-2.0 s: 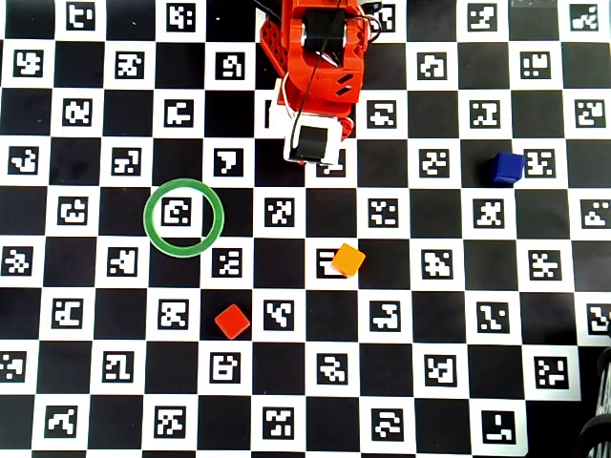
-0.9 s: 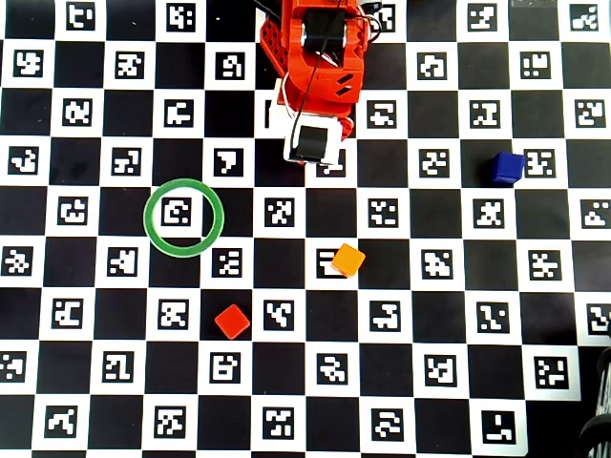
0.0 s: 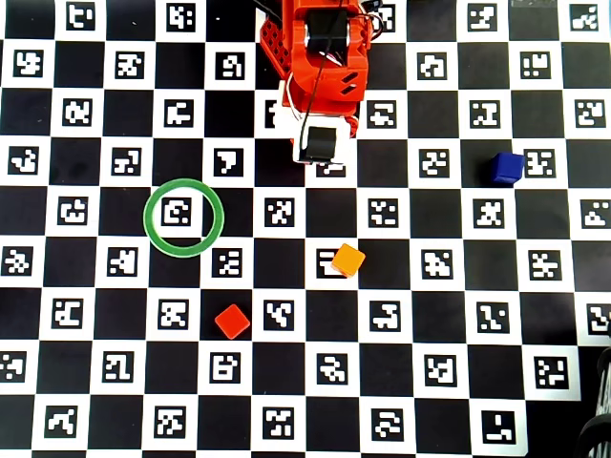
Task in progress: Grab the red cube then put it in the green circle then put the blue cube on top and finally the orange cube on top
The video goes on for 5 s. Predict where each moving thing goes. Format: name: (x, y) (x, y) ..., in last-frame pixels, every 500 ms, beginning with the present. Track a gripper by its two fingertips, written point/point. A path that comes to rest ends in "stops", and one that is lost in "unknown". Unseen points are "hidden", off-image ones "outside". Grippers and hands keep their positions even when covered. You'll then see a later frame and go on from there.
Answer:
red robot gripper: (311, 159)/(310, 163) (321, 173)/(315, 167) (298, 242)/(295, 227) (266, 325)/(264, 292) (234, 358)/(236, 302) (231, 366)/(230, 306) (235, 369)/(228, 307) (240, 365)/(224, 307) (252, 364)/(224, 308) (258, 359)/(224, 309) (248, 344)/(224, 309)

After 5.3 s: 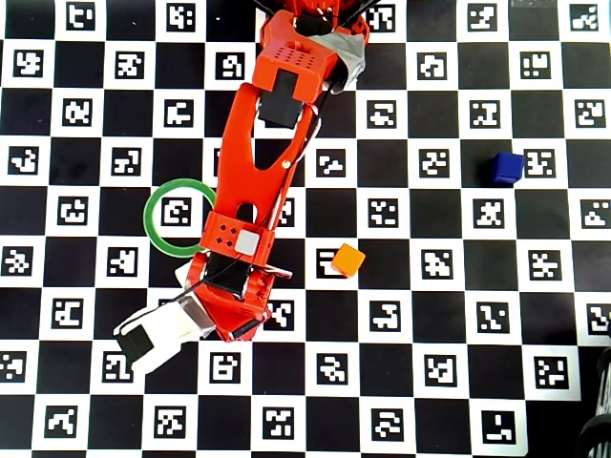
red robot gripper: (243, 335)/(224, 309) (212, 304)/(204, 273) (176, 247)/(176, 216) (170, 227)/(172, 197) (180, 234)/(180, 204) (184, 238)/(183, 208) (181, 239)/(181, 207) (183, 237)/(182, 204) (185, 241)/(183, 201) (186, 246)/(183, 199) (181, 251)/(180, 198)

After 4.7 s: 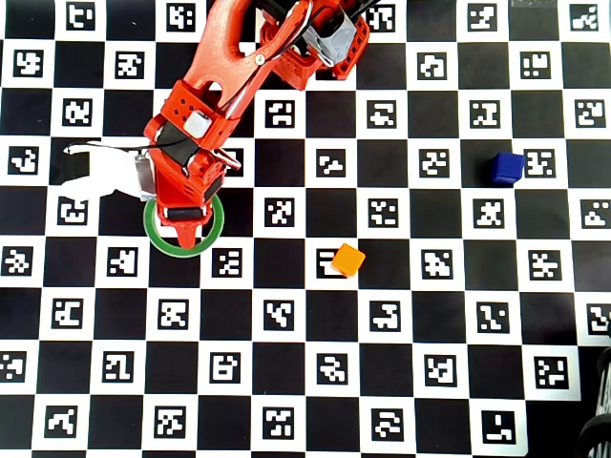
red robot gripper: (187, 248)/(183, 198) (178, 253)/(178, 198) (229, 242)/(235, 188) (405, 243)/(405, 179) (487, 208)/(490, 147) (522, 205)/(520, 141) (523, 208)/(522, 143) (514, 216)/(516, 150) (504, 223)/(511, 154) (497, 228)/(510, 156) (504, 196)/(507, 160)

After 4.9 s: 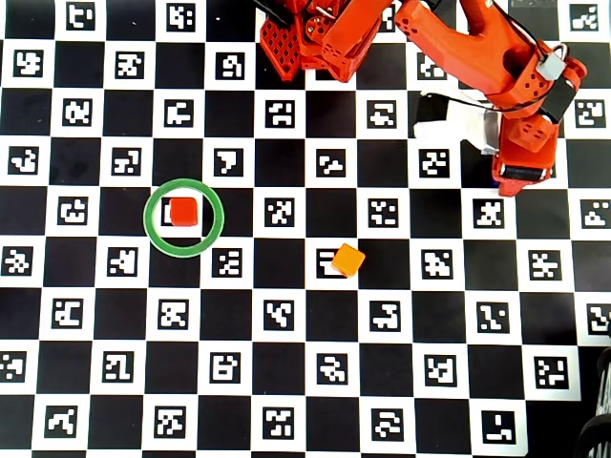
blue cube: (507, 171) (492, 183) hidden hidden hidden hidden hidden hidden hidden hidden hidden
red robot gripper: (507, 194)/(510, 157) (492, 204)/(495, 170) (397, 248)/(394, 215) (258, 242)/(253, 211) (203, 228)/(200, 197) (177, 227)/(176, 196) (175, 230)/(176, 198) (177, 230)/(177, 198) (176, 234)/(178, 197) (172, 244)/(175, 195) (168, 254)/(173, 194)

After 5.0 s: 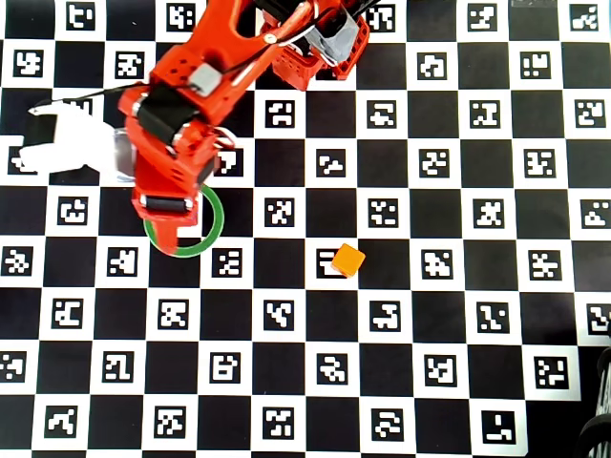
red robot gripper: (168, 254)/(173, 194) (231, 270)/(235, 210) (294, 287)/(298, 226) (342, 299)/(348, 240) (331, 298)/(349, 241) (320, 297)/(349, 241) (325, 302)/(354, 246) (331, 280)/(347, 248) (301, 277)/(312, 245) (271, 275)/(278, 243) (208, 253)/(211, 220)

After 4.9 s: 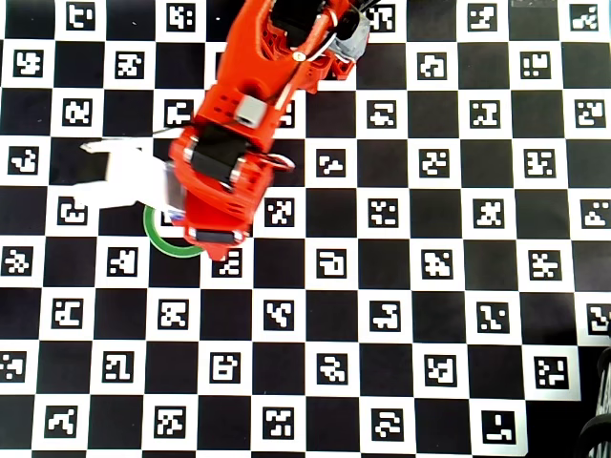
red robot gripper: (217, 259)/(221, 226) (171, 229)/(173, 197) (175, 227)/(174, 196) (176, 226)/(176, 193) (177, 224)/(177, 192) (178, 223)/(177, 190) (179, 223)/(178, 190) (179, 223)/(178, 190) (180, 223)/(179, 190) (171, 242)/(174, 189) (193, 257)/(200, 198)

